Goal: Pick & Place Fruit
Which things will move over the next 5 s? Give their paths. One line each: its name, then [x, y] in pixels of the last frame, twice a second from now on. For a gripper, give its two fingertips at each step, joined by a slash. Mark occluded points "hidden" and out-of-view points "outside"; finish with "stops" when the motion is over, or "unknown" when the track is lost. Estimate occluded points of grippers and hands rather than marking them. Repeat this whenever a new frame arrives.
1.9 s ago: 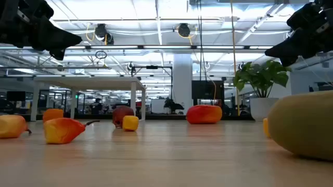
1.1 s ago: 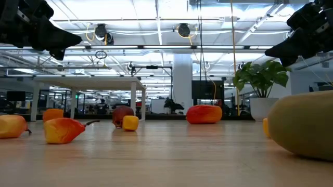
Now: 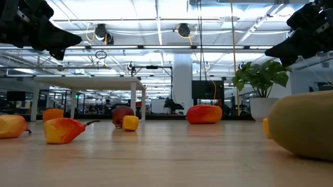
robot's right gripper: [266, 54]/[266, 54] [266, 54]/[266, 54] [266, 55]/[265, 55] [263, 33]/[263, 33] [268, 9]/[268, 9] outside outside [332, 17]/[332, 17] [327, 11]/[327, 11] [332, 28]/[330, 29] outside

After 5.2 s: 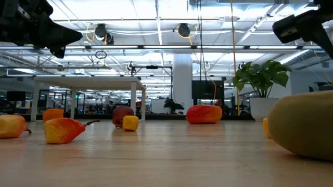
blue and grey colander: hidden hidden hidden hidden hidden hidden [187, 28] [178, 38] [175, 37] [171, 30] [167, 18]
robot's left gripper: [82, 36]/[81, 35] [82, 36]/[81, 36] [82, 36]/[81, 36] [82, 36]/[81, 35] [82, 34]/[81, 33] [82, 33]/[81, 32] [80, 8]/[79, 7] [84, 13]/[83, 11] [100, 23]/[100, 22] [122, 15]/[126, 7] [133, 24]/[141, 20]
robot's right gripper: outside outside outside outside [300, 20]/[299, 21] [237, 14]/[237, 14] [216, 36]/[216, 36] [198, 42]/[199, 42] [199, 43]/[200, 43] [192, 36]/[193, 37] [187, 20]/[187, 20]

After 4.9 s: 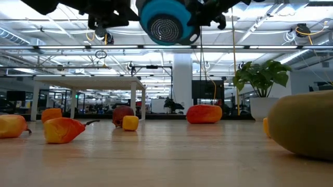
blue and grey colander: [168, 20] [165, 13] [165, 11] [158, 14] [158, 14] [160, 16] [158, 19] [153, 24] [149, 28] [148, 32] [143, 37]
robot's left gripper: [131, 22]/[139, 18] [136, 24]/[144, 19] [135, 24]/[143, 17] [137, 23]/[144, 16] [139, 22]/[140, 21] [140, 22]/[140, 22] [138, 28]/[138, 28] [135, 30]/[135, 30] [129, 40]/[129, 40] [132, 46]/[132, 46] [125, 42]/[125, 42]
robot's right gripper: [189, 23]/[189, 23] [187, 16]/[187, 17] [185, 15]/[186, 15] [179, 17]/[180, 17] [180, 16]/[180, 17] [178, 19]/[181, 20] [176, 13]/[185, 17] [179, 9]/[188, 13] [191, 8]/[196, 10] [195, 6]/[195, 7] [201, 8]/[201, 8]

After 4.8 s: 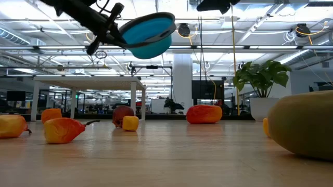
blue and grey colander: [146, 36] [138, 38] [122, 47] [101, 54] [92, 58] [89, 61] [88, 63] [85, 63] [84, 63] stops
robot's left gripper: [129, 46]/[129, 46] [118, 42]/[118, 42] [101, 47]/[101, 47] [80, 52]/[80, 52] [70, 55]/[70, 55] [69, 58]/[69, 58] [66, 59]/[66, 59] [60, 60]/[61, 60] [58, 60]/[62, 60] [54, 60]/[62, 59] [50, 59]/[62, 59]
robot's right gripper: [199, 10]/[199, 10] [215, 8]/[215, 8] [240, 5]/[240, 5] [250, 6]/[250, 6] [253, 10]/[253, 10] stops

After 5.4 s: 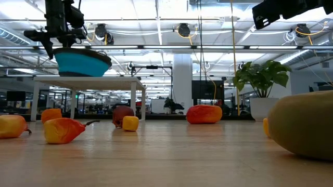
robot's left gripper: [51, 59]/[64, 58] [50, 59]/[63, 59] [48, 57]/[60, 56] [51, 51]/[64, 49] [51, 39]/[62, 35] [65, 20]/[72, 12] outside outside outside outside outside
robot's right gripper: [253, 10]/[253, 10] [253, 10]/[253, 10] [253, 10]/[253, 10] [253, 10]/[253, 10] [257, 15]/[257, 15] [259, 15]/[259, 15] [257, 17]/[257, 17] [256, 18]/[256, 18] [256, 17]/[256, 17] [253, 18]/[253, 18] [235, 21]/[235, 21]

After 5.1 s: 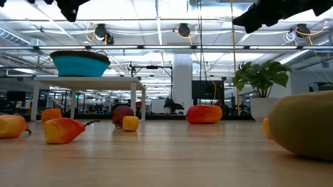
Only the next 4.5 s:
robot's left gripper: outside [81, 9]/outside [78, 18]/[66, 5] [78, 20]/[66, 7] [78, 20]/[66, 7] [78, 19]/[66, 6] [78, 18]/[66, 4] stops
robot's right gripper: [232, 23]/[232, 23] [216, 27]/[216, 27] [205, 38]/[205, 38] [199, 60]/[198, 60] [201, 64]/[198, 63] [204, 73]/[198, 71] [205, 84]/[199, 81] [204, 99]/[196, 96] [208, 119]/[200, 115] [211, 122]/[203, 119]

